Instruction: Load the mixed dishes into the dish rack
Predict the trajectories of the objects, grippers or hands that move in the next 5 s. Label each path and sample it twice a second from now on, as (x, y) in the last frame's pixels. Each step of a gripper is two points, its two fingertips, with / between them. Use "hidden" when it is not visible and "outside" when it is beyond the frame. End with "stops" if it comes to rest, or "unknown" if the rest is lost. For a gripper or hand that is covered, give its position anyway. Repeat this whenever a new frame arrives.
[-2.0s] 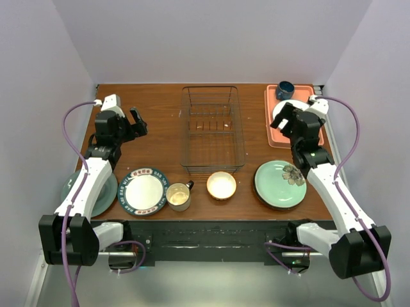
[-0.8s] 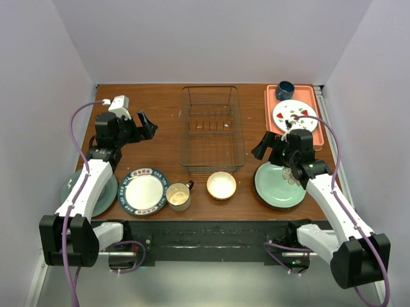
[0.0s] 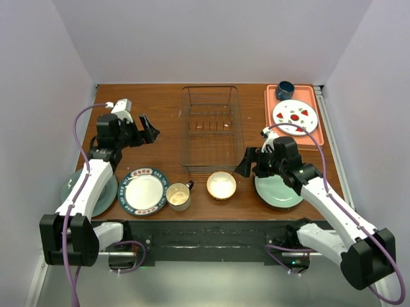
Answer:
small white bowl with dark stripes: (221, 185) (221, 185) (221, 185) (227, 185) (226, 167) (225, 151) (226, 146) (225, 147) (224, 148) (222, 144) (219, 126)
robot's left gripper: (140, 134)/(159, 132) (149, 134)/(166, 134) (175, 138)/(188, 148) (190, 144)/(200, 159) (210, 154)/(216, 173) (234, 153)/(239, 174) (225, 151)/(234, 169) (231, 155)/(234, 164) (233, 163)/(233, 164) (232, 157)/(232, 158) (226, 127)/(227, 127)
robot's right gripper: (236, 170)/(252, 170) (235, 184)/(246, 184) (229, 183)/(237, 184) (237, 186)/(237, 186) (238, 174)/(238, 174) (236, 148)/(237, 148) (239, 148)/(240, 148) (240, 148)/(241, 148) (234, 146)/(243, 145) (243, 127)/(265, 131) (257, 121)/(277, 129)

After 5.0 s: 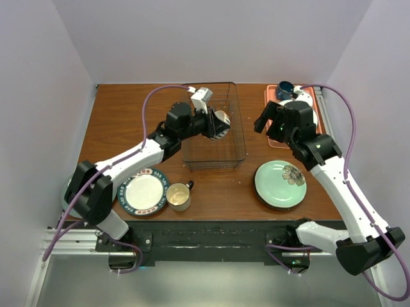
small white bowl with dark stripes: (219, 125) (229, 132) (230, 136) (228, 137) (226, 138) (225, 140) (223, 141) (220, 141) (214, 143) (208, 145) (208, 145)
robot's left gripper: (228, 125)/(229, 125) (236, 127)/(236, 127) (236, 128)/(236, 128) (234, 128)/(234, 128) (230, 129)/(230, 128) (224, 133)/(226, 129) (219, 134)/(221, 129) (211, 137)/(216, 129) (201, 140)/(208, 132) (196, 139)/(207, 133) (201, 138)/(214, 136)
robot's right gripper: (256, 122)/(277, 130) (258, 126)/(278, 133) (257, 130)/(277, 137) (252, 136)/(272, 143) (248, 142)/(267, 148) (247, 143)/(266, 149) stops

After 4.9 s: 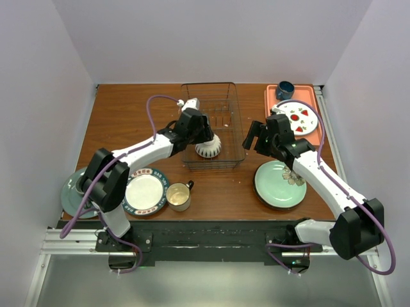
small white bowl with dark stripes: (208, 145) (208, 145) (205, 143) (200, 139) stops
cream mug with black handle: (179, 196) (179, 196) (179, 196) (179, 196) (179, 196) (179, 196) (179, 197) (184, 198) (188, 182) (195, 163) (197, 155)
robot's left gripper: (201, 137)/(213, 135) (216, 140)/(227, 141) (210, 141)/(221, 141) (205, 133)/(219, 133) (173, 119)/(195, 118) (152, 139)/(174, 137) (147, 143)/(170, 141) (146, 143)/(169, 142) (164, 146)/(183, 154) (176, 150)/(191, 161) (187, 150)/(191, 152)
robot's right gripper: (244, 144)/(263, 150) (247, 143)/(265, 150) (248, 143)/(267, 150) (247, 144)/(268, 150) (219, 157)/(239, 155) (192, 195)/(210, 189) (183, 195)/(197, 190) (194, 195)/(194, 195) (200, 176)/(200, 175) (206, 155)/(207, 155) (208, 150)/(208, 150)

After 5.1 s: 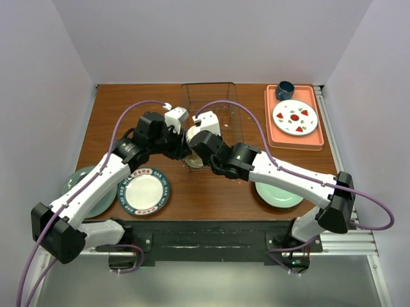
cream mug with black handle: (197, 154) (194, 148) (198, 132) (200, 120) (202, 115) (202, 114) (203, 110) (202, 112) (202, 119) stops
robot's left gripper: (188, 150)/(191, 152) (189, 147)/(189, 147) (189, 125)/(189, 125) (188, 112)/(189, 112) (194, 108)/(195, 108) (195, 108)/(195, 109) (196, 109)/(196, 109) (196, 109)/(196, 110) (196, 115)/(197, 116) (196, 115)/(196, 116) (194, 120)/(198, 130)
robot's right gripper: (208, 149)/(208, 149) (195, 145)/(212, 141) (218, 132)/(239, 133) (212, 129)/(230, 129) (205, 131)/(220, 131) (204, 129)/(214, 128) (208, 130)/(209, 131) (207, 130)/(209, 131) (205, 136)/(211, 136) (209, 135)/(210, 135) (210, 136)/(211, 136)

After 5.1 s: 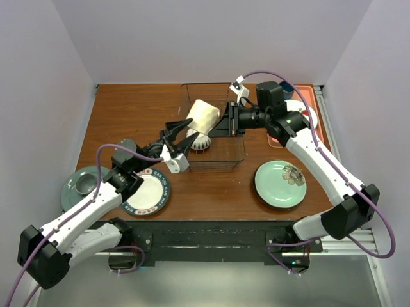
cream mug with black handle: (203, 116) (214, 110) (222, 117) (222, 131) (224, 137) (224, 137) (226, 142) stops
robot's left gripper: (193, 120)/(199, 132) (185, 113)/(200, 136) (173, 107)/(196, 121) (176, 115)/(197, 122) (177, 117)/(198, 124) (177, 117)/(198, 124) (177, 117)/(198, 123) (175, 120)/(196, 123) (169, 118)/(191, 121) (181, 129)/(200, 137) (193, 131)/(209, 140)
robot's right gripper: (210, 134)/(212, 134) (217, 126)/(220, 126) (229, 134)/(232, 134) (224, 142)/(227, 142) (227, 147)/(230, 146) (224, 147)/(227, 147) (227, 155)/(232, 153) (219, 153)/(240, 149) (224, 139)/(247, 139) (271, 142)/(293, 153) (294, 167)/(312, 183)

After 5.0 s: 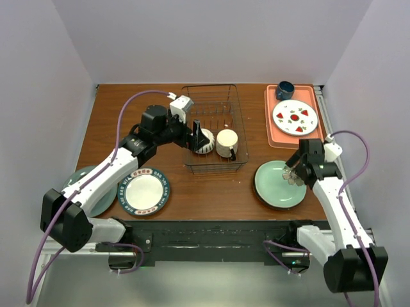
robot's left gripper: (192, 131)/(209, 140) (208, 140)/(222, 150) (226, 150)/(237, 162) (245, 175)/(253, 187) (251, 180)/(260, 191) (255, 180)/(265, 185) (256, 185)/(265, 188) (254, 188)/(264, 189) (261, 188)/(263, 188) (266, 185)/(266, 185) (260, 178)/(260, 178)
robot's right gripper: (295, 165)/(313, 181) (281, 180)/(296, 198) (280, 176)/(294, 193) (281, 175)/(294, 190) (286, 182)/(293, 191) (288, 177)/(295, 186) (288, 175)/(296, 184) (289, 171)/(296, 180) stops

